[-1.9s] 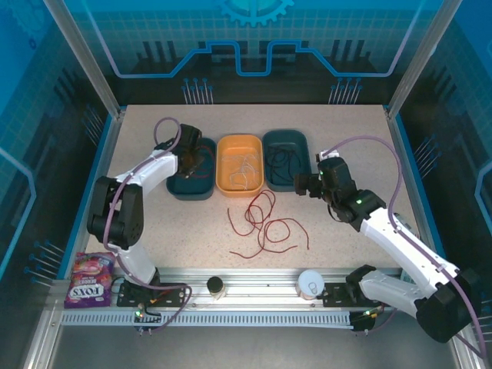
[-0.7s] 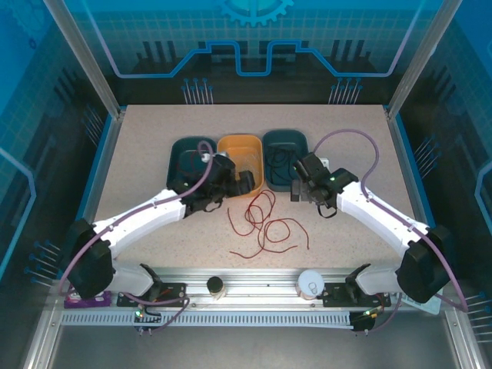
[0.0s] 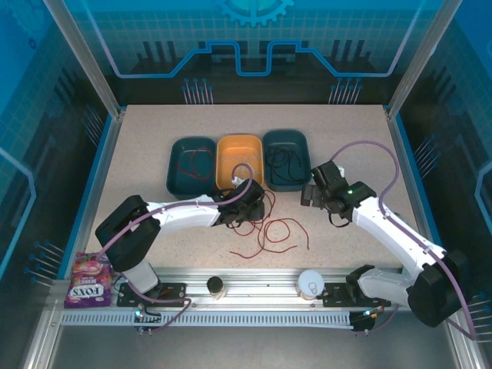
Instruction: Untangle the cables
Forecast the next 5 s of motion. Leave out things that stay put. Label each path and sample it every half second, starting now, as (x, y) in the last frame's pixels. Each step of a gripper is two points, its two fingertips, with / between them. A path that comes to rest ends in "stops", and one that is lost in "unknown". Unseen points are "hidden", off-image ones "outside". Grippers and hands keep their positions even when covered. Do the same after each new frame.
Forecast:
red cable: (258, 228) (258, 228) (258, 228) (258, 223) (257, 213) (256, 201) (251, 190) (226, 177) (196, 164) (190, 163) (191, 165)
robot's left gripper: (246, 210)/(259, 210) (248, 214)/(254, 214) (249, 213)/(255, 212) (255, 209)/(255, 209) (265, 203)/(265, 203) (266, 197)/(266, 197) (258, 185)/(258, 186) (217, 161)/(218, 161) (174, 151)/(174, 151) (167, 143)/(167, 143) (181, 144)/(181, 144)
robot's right gripper: (310, 195)/(339, 199) (311, 195)/(340, 200) (309, 193)/(338, 199) (308, 194)/(337, 198) (305, 194)/(333, 198) (304, 189)/(332, 193) (304, 190)/(332, 194) (302, 189)/(329, 193) stops

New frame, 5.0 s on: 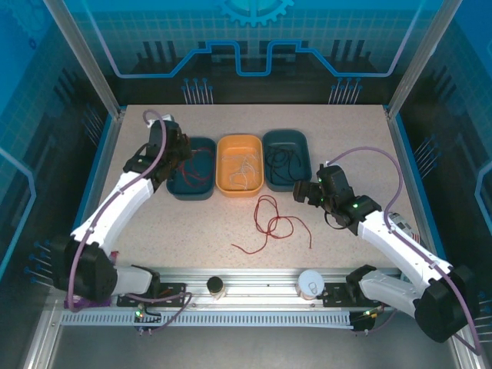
red cable: (266, 214) (266, 214) (266, 214) (266, 214) (266, 214) (266, 214) (266, 214) (266, 214) (266, 214) (263, 211) (262, 201)
robot's left gripper: (180, 144)/(181, 144) (192, 153)/(192, 153) (197, 157)/(200, 156) (197, 157)/(207, 152) (186, 159)/(210, 147) (192, 184)/(215, 174) (188, 190)/(210, 179) (188, 191)/(209, 180) (188, 194)/(209, 182) (187, 194)/(209, 182) (192, 191)/(213, 179)
robot's right gripper: (300, 188)/(328, 192) (302, 187)/(329, 191) (301, 189)/(328, 193) (300, 194)/(327, 198) (301, 198)/(326, 201) (289, 208)/(303, 208) (275, 204)/(284, 202) (271, 208)/(280, 206) (272, 208)/(279, 205) (273, 207)/(273, 207) (272, 193)/(273, 193)

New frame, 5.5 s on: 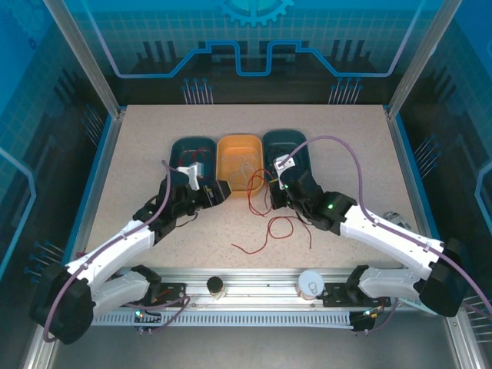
red cable: (260, 192) (258, 192) (258, 191) (254, 188) (248, 183) (245, 182) (226, 174) (197, 162) (195, 161) stops
robot's left gripper: (215, 192)/(230, 187) (243, 188)/(253, 188) (249, 180)/(249, 180) (246, 178)/(246, 178) (239, 173)/(239, 173) (234, 169)/(234, 169) (208, 161)/(208, 161) (183, 146)/(184, 146) (175, 136)/(175, 136) (176, 135)/(176, 135) (180, 138)/(180, 138)
robot's right gripper: (273, 183)/(274, 183) (271, 182)/(271, 182) (269, 182)/(269, 182) (267, 187)/(284, 181) (264, 189)/(285, 184) (267, 188)/(291, 185) (260, 188)/(285, 180) (257, 189)/(280, 177) (262, 186)/(288, 175) stops

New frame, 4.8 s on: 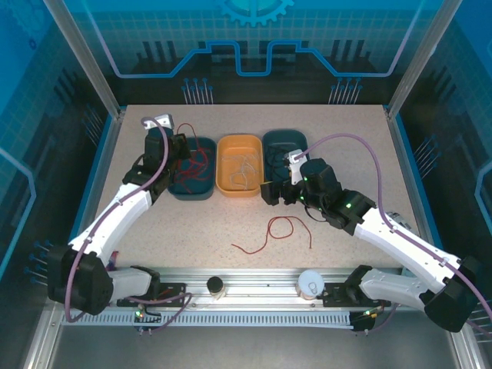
red cable: (191, 158) (193, 162) (193, 167) (193, 169) stops
red cable: (276, 234) (276, 234) (276, 234) (276, 234) (276, 234) (276, 234) (276, 234) (276, 234) (276, 234) (274, 231) (264, 215)
robot's left gripper: (179, 137)/(179, 137) (181, 144)/(181, 144) (181, 150)/(181, 150) (184, 153)/(188, 152) (176, 152)/(194, 148) (180, 148)/(207, 144) (186, 164)/(212, 160) (186, 165)/(211, 160) (186, 167)/(212, 162) (186, 168)/(211, 163) (182, 165)/(208, 160)
robot's right gripper: (264, 185)/(290, 175) (266, 185)/(292, 176) (266, 187)/(292, 178) (265, 186)/(291, 177) (269, 185)/(295, 178) (282, 190)/(307, 188) (301, 222)/(316, 222) (299, 221)/(310, 221) (297, 221)/(307, 221) (297, 223)/(301, 223) (289, 209)/(290, 209)

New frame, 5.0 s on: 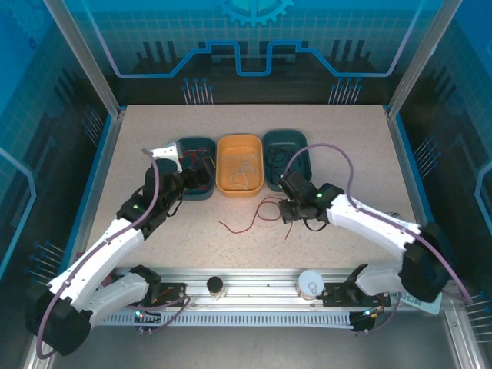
red cable: (264, 215) (266, 194) (266, 175) (261, 166) (257, 168) (255, 169) (256, 171) (259, 173) (260, 179) (253, 174) (232, 149)
robot's left gripper: (182, 166)/(208, 160) (191, 169)/(215, 169) (210, 177)/(228, 182) (239, 179)/(248, 187) (244, 172)/(251, 177) (239, 167)/(244, 169) (240, 163)/(245, 165) (246, 167)/(246, 167) (247, 175)/(248, 175) (246, 168)/(246, 168) (210, 140)/(210, 140)
robot's right gripper: (290, 209)/(290, 209) (293, 186)/(294, 185) (288, 167)/(289, 166) (281, 155)/(282, 155) (277, 155)/(278, 155) (276, 156)/(276, 156) (276, 156)/(276, 156) (281, 155)/(282, 155) (278, 164)/(279, 164) (263, 178)/(268, 176) (266, 184)/(281, 180)

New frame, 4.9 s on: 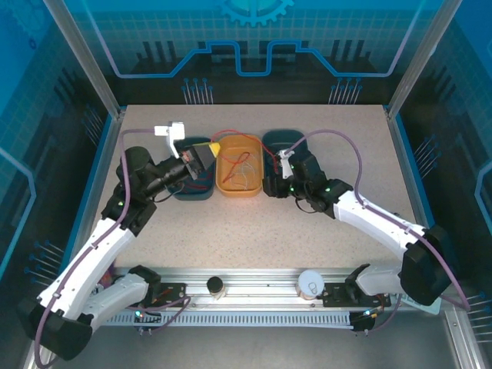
red cable: (242, 154) (205, 136) (199, 135) (196, 137) (191, 152) (188, 128) (197, 113) (205, 123) (201, 132) (193, 143) (195, 154)
robot's left gripper: (218, 145)/(219, 145) (190, 121)/(190, 121) (181, 107)/(181, 106) (188, 127)/(188, 126) (179, 144)/(179, 144) (170, 104)/(170, 104) (195, 109)/(195, 109) (194, 115)/(194, 115) (193, 121)/(193, 121) (182, 138)/(182, 138) (185, 153)/(185, 153)
robot's right gripper: (265, 182)/(276, 179) (266, 188)/(289, 181) (269, 184)/(293, 177) (268, 186)/(292, 178) (268, 186)/(292, 179) (267, 187)/(291, 180) (268, 187)/(291, 180) (270, 187)/(295, 180) (272, 189)/(296, 182) stops

